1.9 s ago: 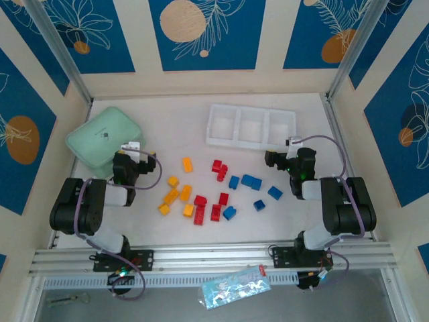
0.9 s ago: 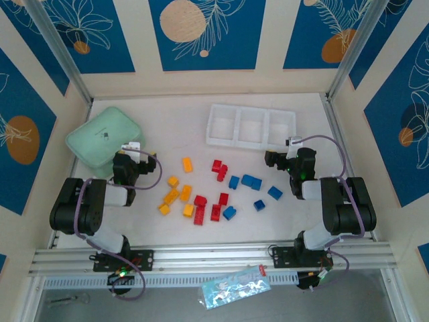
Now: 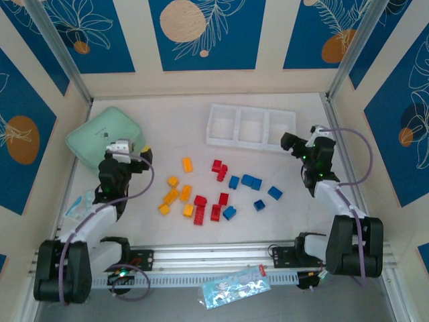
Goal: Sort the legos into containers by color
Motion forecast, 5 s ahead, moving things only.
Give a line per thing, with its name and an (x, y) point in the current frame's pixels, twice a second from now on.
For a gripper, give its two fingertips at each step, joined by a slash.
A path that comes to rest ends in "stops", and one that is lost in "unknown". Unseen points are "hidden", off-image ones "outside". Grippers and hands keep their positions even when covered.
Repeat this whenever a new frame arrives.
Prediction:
robot's left gripper: (121, 147)/(146, 147) (122, 159)/(143, 153) (148, 173)/(167, 169) (172, 182)/(192, 181) (180, 180)/(201, 180) (183, 179)/(203, 180) (183, 179)/(204, 179) (177, 168)/(199, 169) (169, 161)/(191, 161) (164, 161)/(186, 159) (162, 164)/(184, 161)
robot's right gripper: (289, 135)/(309, 143) (282, 147)/(298, 160) (250, 164)/(271, 168) (245, 184)/(268, 186) (254, 181)/(270, 183) (255, 181)/(266, 183) (260, 184)/(267, 185) (249, 158)/(255, 159) (222, 130)/(227, 129) (218, 133)/(224, 132) (217, 144)/(226, 142)

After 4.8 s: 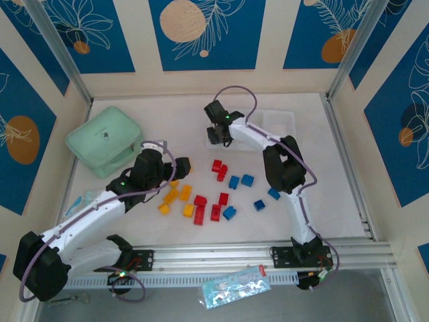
blue lego brick: (247, 180) (247, 180) (247, 180) (248, 181) (248, 181) hidden hidden hidden hidden (223, 133) (225, 132)
robot's left gripper: (163, 163)/(185, 161) (164, 165)/(185, 161) (177, 172)/(198, 170) (193, 179)/(213, 180) (195, 179)/(215, 180) (195, 177)/(215, 178) (184, 171)/(206, 173) (165, 166)/(188, 166) (158, 162)/(181, 160) (161, 162)/(183, 160) (174, 169)/(193, 167)
robot's right gripper: (216, 139)/(223, 137) (216, 135)/(228, 132) (231, 153)/(248, 151) (244, 180)/(263, 181) (243, 179)/(259, 181) (246, 178)/(256, 179) (241, 168)/(250, 167) (218, 138)/(227, 137) (214, 129)/(224, 127) (212, 126)/(225, 124) (218, 140)/(233, 138)

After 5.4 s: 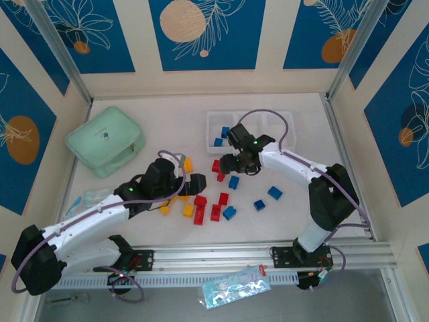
blue lego brick: (234, 182) (234, 182) hidden hidden hidden hidden (214, 137) stops
robot's left gripper: (184, 180)/(204, 180) (186, 183)/(206, 182) (185, 183)/(206, 182) (181, 180)/(203, 180) (174, 176)/(195, 175) (168, 172)/(190, 170) (168, 168)/(190, 166) (174, 170)/(195, 168) (190, 177)/(210, 177) (193, 182)/(213, 181) (193, 182)/(212, 181)
robot's right gripper: (226, 170)/(243, 168) (226, 177)/(242, 176) (232, 182)/(241, 182) (232, 172)/(240, 171) (219, 138)/(226, 137) (216, 126)/(224, 126) (212, 125)/(226, 124) (224, 141)/(240, 140) (250, 176)/(270, 179) (249, 200)/(269, 204) (247, 205)/(259, 206)

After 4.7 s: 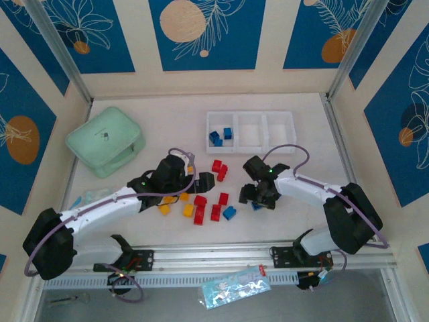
blue lego brick: (257, 205) (253, 205) hidden hidden hidden (222, 136) stops
blue lego brick: (275, 193) (275, 193) (275, 193) (275, 193) (275, 193) (275, 193) (275, 193) (275, 193) (274, 193) (270, 197) (267, 200)
robot's left gripper: (193, 182)/(213, 180) (193, 182)/(212, 181) (192, 181)/(212, 180) (180, 170)/(201, 167) (174, 166)/(194, 161) (176, 163)/(196, 158) (185, 167)/(204, 165) (201, 179)/(221, 178) stops
robot's right gripper: (246, 202)/(264, 205) (248, 205)/(259, 206) (249, 197)/(256, 197) (228, 157)/(235, 156) (220, 132)/(227, 131) (221, 130)/(233, 129) (236, 145)/(251, 145) (259, 176)/(277, 181) (261, 182)/(279, 188) (252, 190)/(271, 195) (260, 197)/(279, 203)

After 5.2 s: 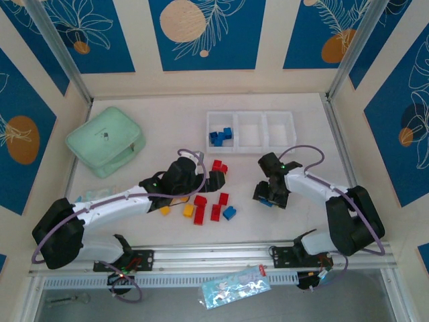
blue lego brick: (267, 201) hidden hidden hidden (221, 129) stops
robot's left gripper: (203, 178)/(223, 177) (202, 179)/(222, 178) (191, 174)/(211, 172) (176, 170)/(197, 167) (174, 169)/(195, 167) (179, 172)/(198, 170) (185, 186)/(205, 185) (181, 190)/(201, 187) (177, 189)/(197, 186) (175, 189)/(195, 185) (174, 182)/(196, 181)
robot's right gripper: (261, 199)/(277, 204) (262, 199)/(273, 201) (239, 165)/(249, 165) (218, 133)/(229, 131) (214, 126)/(229, 124) (224, 140)/(241, 137) (236, 190)/(254, 186) (231, 219)/(248, 211) (228, 218)/(243, 211) (231, 213)/(241, 209) (232, 192)/(241, 189)

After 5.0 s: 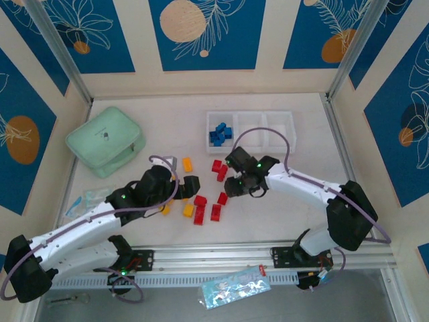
red lego brick: (222, 173) (222, 173) (222, 173) (222, 173) (222, 173) (222, 173) (222, 174) (223, 174) hidden hidden (247, 140)
robot's left gripper: (174, 181)/(196, 180) (174, 169)/(196, 166) (171, 161)/(191, 157) (172, 161)/(192, 157) (172, 169)/(191, 164) (178, 182)/(197, 178) (178, 181)/(197, 177) (178, 181)/(197, 177) (184, 179)/(203, 176) (196, 169)/(215, 167) (197, 165)/(216, 163)
robot's right gripper: (232, 191)/(241, 188) (232, 149)/(241, 148) (225, 130)/(234, 129) (218, 128)/(231, 125) (221, 147)/(238, 144) (218, 173)/(235, 172) (217, 176)/(229, 176) (224, 175)/(230, 175) (239, 161)/(244, 162) (251, 136)/(256, 137) (247, 134)/(257, 135)

